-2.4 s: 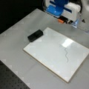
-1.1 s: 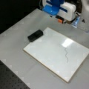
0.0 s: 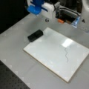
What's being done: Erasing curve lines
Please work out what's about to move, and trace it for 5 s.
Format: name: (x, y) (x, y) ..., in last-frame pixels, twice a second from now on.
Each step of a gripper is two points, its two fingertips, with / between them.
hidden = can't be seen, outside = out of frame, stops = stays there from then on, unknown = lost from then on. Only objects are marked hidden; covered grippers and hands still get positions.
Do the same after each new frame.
gripper: (37, 16)/(46, 21) (33, 17)/(41, 22) (31, 17)/(38, 23) (30, 20)/(38, 25) (31, 21)/(38, 27) (31, 23)/(38, 29) (31, 26)/(38, 31) (32, 28)/(39, 33) (32, 28)/(39, 33) (32, 29)/(39, 34) (32, 31)/(38, 36)

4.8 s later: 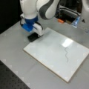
black whiteboard eraser: (35, 36) (35, 36) (35, 36) (35, 36) (35, 36) (35, 36) (35, 36) (35, 37) (35, 32) (37, 30) (42, 29)
gripper: (32, 31)/(38, 36) (32, 31)/(38, 36) (32, 32)/(38, 37) (32, 32)/(39, 37) (33, 33)/(39, 38) (33, 33)/(39, 38) (34, 34)/(37, 37) (33, 34)/(37, 37) (34, 29)/(38, 32) (36, 27)/(40, 30) (40, 26)/(45, 29)

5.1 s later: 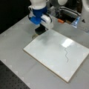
black whiteboard eraser: (43, 29) (45, 29) (48, 30) (52, 31) (56, 32) (57, 34) (60, 36) (61, 37) (64, 38) (66, 39) (66, 39)
gripper: (42, 26)/(46, 29) (44, 26)/(47, 29) (45, 25)/(47, 29) (49, 25)/(52, 29) (54, 29)/(57, 33) (56, 31)/(58, 35) (58, 32)/(60, 37) (60, 33)/(62, 37) (63, 35)/(64, 39) (65, 36)/(67, 40) (65, 36)/(67, 40)

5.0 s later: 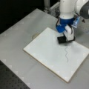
black whiteboard eraser: (66, 39) (65, 41) (63, 43) (62, 45) (62, 46) (62, 47) (62, 48) (62, 49) (63, 52) (63, 54) (64, 56)
gripper: (65, 36)/(67, 40) (63, 38)/(65, 41) (62, 40)/(64, 44) (61, 42)/(63, 46) (60, 44)/(62, 48) (61, 44)/(63, 48) (61, 45)/(63, 48) (61, 46)/(64, 50) (61, 49)/(64, 52) (63, 51)/(65, 55) (63, 53)/(65, 56)

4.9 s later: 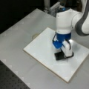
black whiteboard eraser: (64, 55) (64, 58) (65, 60) (65, 61) (66, 63) (67, 61) (73, 52) (72, 44) (67, 35) (62, 29) (57, 27)
gripper: (63, 52)/(65, 56) (63, 55)/(66, 58) (64, 56)/(66, 60) (64, 58)/(67, 62) (64, 60)/(67, 64) (65, 60)/(67, 64) (73, 48)/(75, 52) (72, 42)/(74, 46) (67, 31)/(69, 35) (61, 26)/(65, 30) (56, 24)/(60, 27)

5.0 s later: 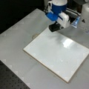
black whiteboard eraser: (57, 27) (48, 25) (38, 28) (36, 30) (36, 31) (35, 33) (33, 34) (32, 35) (32, 37) stops
gripper: (56, 24)/(60, 27) (47, 23)/(51, 26) (37, 25)/(41, 28) (35, 27)/(39, 30) (34, 28)/(39, 31) (33, 30)/(38, 32) (31, 32)/(35, 34) (29, 33)/(34, 35) (30, 34)/(35, 37) (31, 35)/(35, 37) (31, 34)/(35, 36)

